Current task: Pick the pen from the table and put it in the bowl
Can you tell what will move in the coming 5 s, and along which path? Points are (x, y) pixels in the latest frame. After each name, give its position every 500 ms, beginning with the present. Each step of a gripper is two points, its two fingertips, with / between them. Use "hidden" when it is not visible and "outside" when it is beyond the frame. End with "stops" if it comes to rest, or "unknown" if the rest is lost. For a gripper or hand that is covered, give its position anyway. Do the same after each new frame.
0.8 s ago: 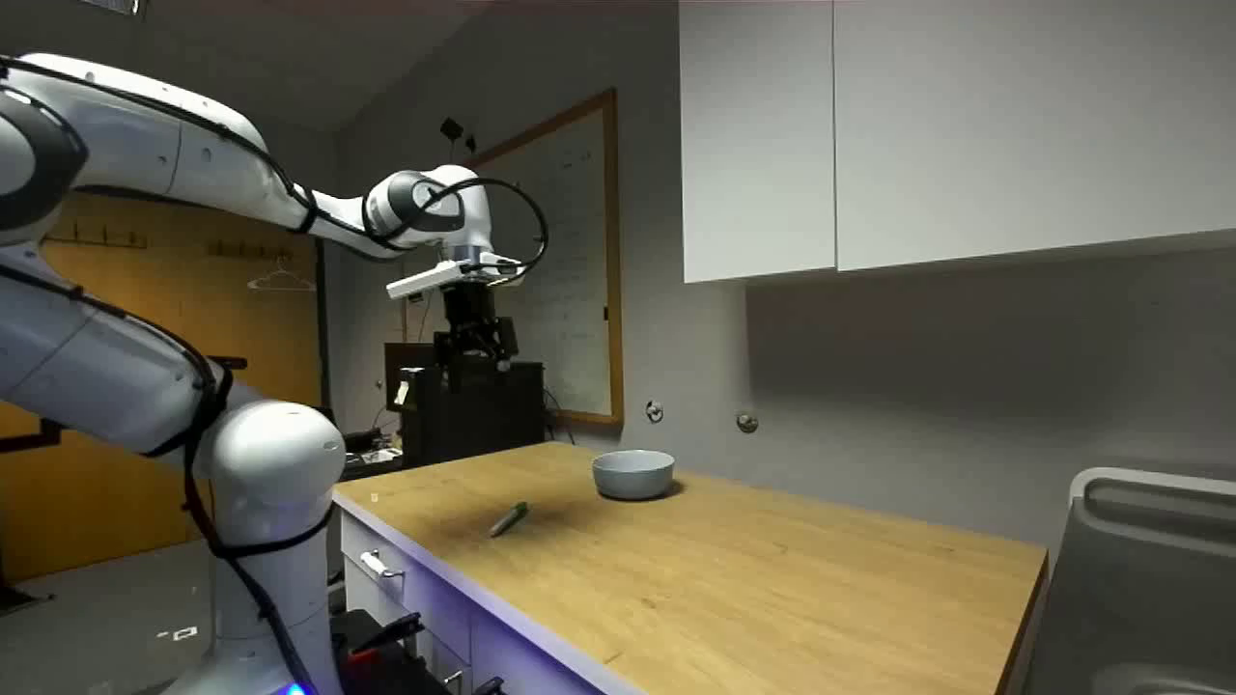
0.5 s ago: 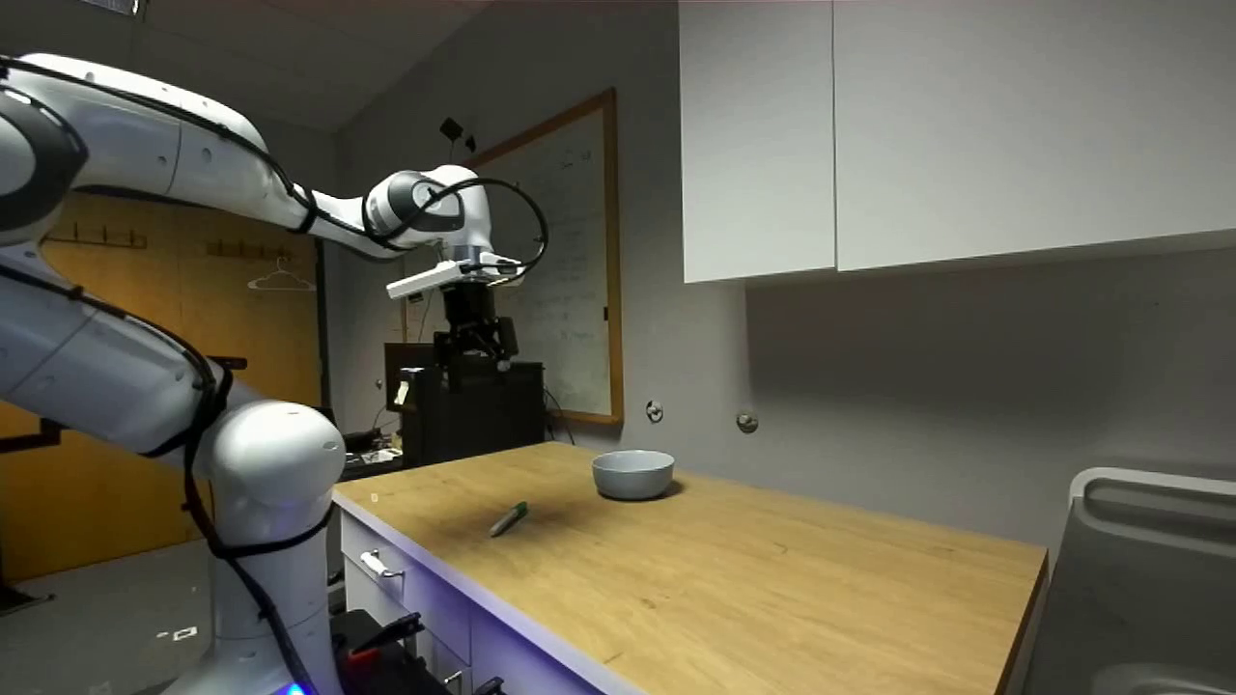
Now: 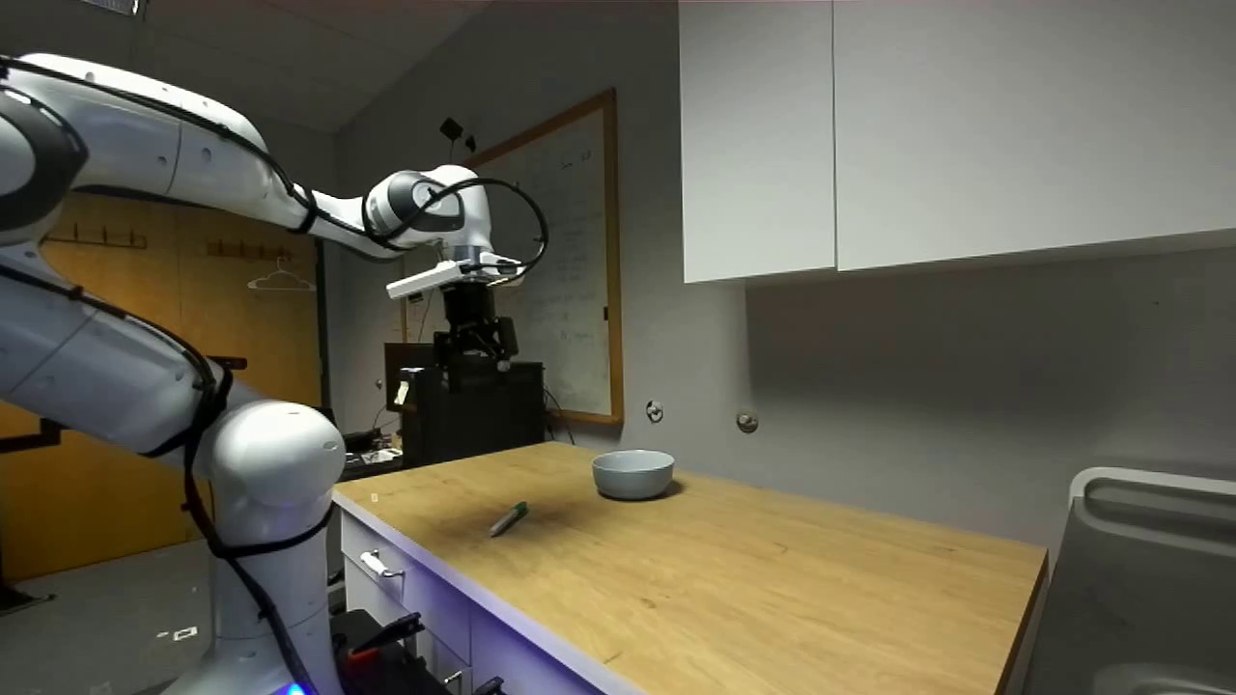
green marker pen: (508, 519) (508, 519) (508, 519) (508, 519) (508, 519) (508, 519) (508, 518) (509, 514) (531, 461) (553, 409) (583, 409)
gripper: (501, 385)/(460, 392) (518, 400)/(476, 406) (545, 436)/(505, 435) (550, 464)/(511, 458) (544, 493)/(505, 484) (536, 511)/(497, 499) (523, 525)/(501, 517) (518, 515)/(508, 512) (537, 456)/(528, 456) (566, 403)/(558, 404) (599, 395)/(591, 396)

